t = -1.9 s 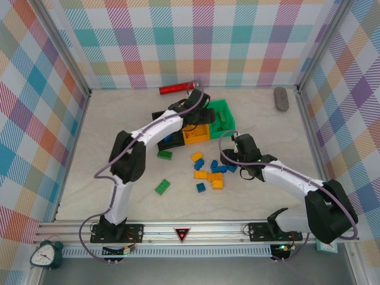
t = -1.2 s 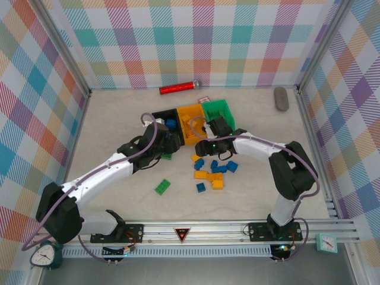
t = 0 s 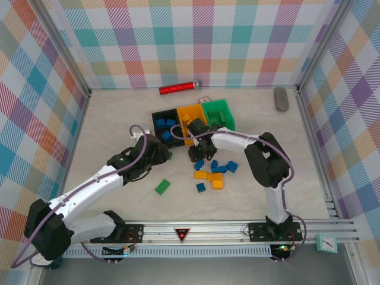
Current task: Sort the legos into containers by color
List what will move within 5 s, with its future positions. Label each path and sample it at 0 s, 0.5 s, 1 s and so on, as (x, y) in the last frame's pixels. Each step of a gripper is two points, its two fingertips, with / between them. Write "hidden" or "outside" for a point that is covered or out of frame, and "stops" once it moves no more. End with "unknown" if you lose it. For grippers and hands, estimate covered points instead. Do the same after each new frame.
blue lego brick: (199, 164) (199, 164) (199, 164) (199, 164) (199, 164) hidden hidden hidden (170, 134) hidden (175, 135)
robot's left gripper: (150, 154)/(163, 150) (150, 156)/(164, 153) (155, 162)/(168, 159) (170, 165)/(183, 164) (188, 170)/(199, 171) (192, 163)/(203, 165) (195, 164)/(198, 165) (171, 132)/(174, 132) (161, 130)/(174, 128) (166, 140)/(179, 139) (164, 149)/(177, 148)
robot's right gripper: (194, 159)/(202, 155) (190, 145)/(198, 142) (186, 121)/(199, 118) (199, 143)/(213, 140) (212, 162)/(226, 159) (215, 163)/(229, 160) (218, 165)/(232, 162) (219, 169)/(233, 166) (223, 169)/(237, 168) (226, 164)/(241, 164) (226, 163)/(234, 164)

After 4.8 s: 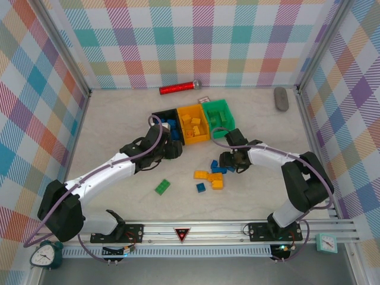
square blue lego brick: (231, 167) (225, 156) (199, 137) (174, 128) (170, 127) stops
robot's left gripper: (165, 147)/(178, 147) (153, 154)/(166, 151) (147, 162)/(160, 158) (152, 166)/(164, 163) (169, 169)/(181, 169) (178, 171)/(190, 172) (192, 176)/(204, 180) (196, 187)/(207, 191) (194, 187)/(206, 191) (198, 185)/(209, 189) (197, 184)/(206, 187)
robot's right gripper: (224, 163)/(237, 164) (225, 162)/(233, 162) (194, 132)/(202, 131) (164, 112)/(175, 111) (177, 129)/(190, 127) (206, 145)/(219, 144) (216, 151)/(229, 151) stops

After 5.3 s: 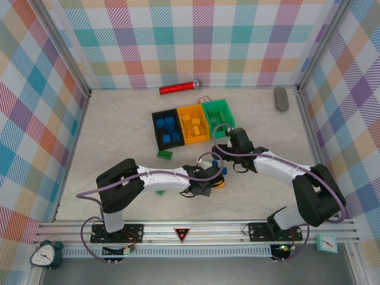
robot's left gripper: (198, 184)/(204, 186) (194, 174)/(200, 176) (177, 153)/(183, 153) (163, 126)/(170, 125) (164, 120)/(170, 120) (160, 125)/(173, 123) (185, 145)/(199, 147) (201, 156)/(213, 159) (209, 160)/(219, 163) (210, 164)/(218, 166) (210, 164)/(214, 165)
robot's right gripper: (215, 151)/(228, 151) (215, 152)/(228, 152) (215, 151)/(229, 152) (216, 151)/(229, 151) (216, 151)/(229, 151) (216, 151)/(229, 151) (215, 151)/(228, 152) (221, 149)/(233, 152) (224, 149)/(237, 153) stops

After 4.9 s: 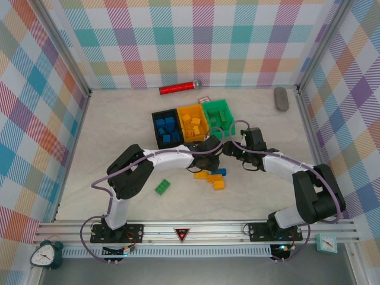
small blue lego brick: hidden hidden hidden hidden (169, 129) hidden hidden hidden (173, 137) stops
robot's left gripper: (211, 164)/(214, 165) (208, 160)/(211, 161) (189, 140)/(193, 140) (165, 125)/(169, 125) (164, 122)/(177, 119) (163, 137)/(175, 133) (168, 148)/(179, 145) (167, 154)/(179, 151) (169, 155)/(181, 153) stops
robot's right gripper: (225, 148)/(237, 152) (225, 148)/(237, 153) (225, 148)/(237, 153) (225, 148)/(237, 153) (225, 149)/(237, 153) (224, 149)/(236, 153) (219, 153)/(230, 156) (210, 169)/(224, 168) (211, 172)/(227, 170) (213, 175)/(228, 173) (209, 169)/(225, 167)

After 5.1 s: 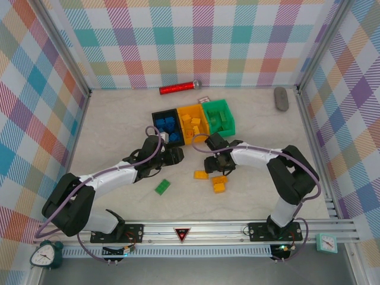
green lego brick: (163, 187) (163, 187) (163, 187) (163, 187) (163, 187) (163, 187) (168, 182) (182, 169) (196, 154) (210, 136) hidden
robot's left gripper: (170, 155)/(181, 153) (165, 158)/(176, 155) (152, 165)/(164, 161) (152, 172)/(164, 167) (154, 180)/(168, 177) (156, 184)/(171, 184) (162, 183)/(168, 184) (173, 172)/(178, 173) (195, 150)/(200, 151) (206, 128)/(211, 128) (212, 106)/(217, 106)
robot's right gripper: (209, 169)/(224, 166) (210, 168)/(221, 166) (186, 142)/(197, 140) (161, 118)/(174, 115) (165, 128)/(180, 125) (184, 139)/(199, 134) (197, 150)/(212, 145) (216, 153)/(231, 150) (222, 150)/(239, 149) stops

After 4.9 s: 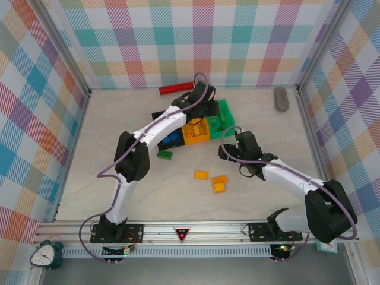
robot's left gripper: (210, 109)/(216, 109) (211, 106)/(223, 104) (189, 128)/(202, 126) (171, 144)/(184, 141) (157, 160)/(169, 156) (161, 161)/(171, 154) (165, 160)/(172, 152) (164, 159)/(169, 154) (161, 163)/(165, 159) (164, 161)/(169, 158) (190, 135)/(195, 133)

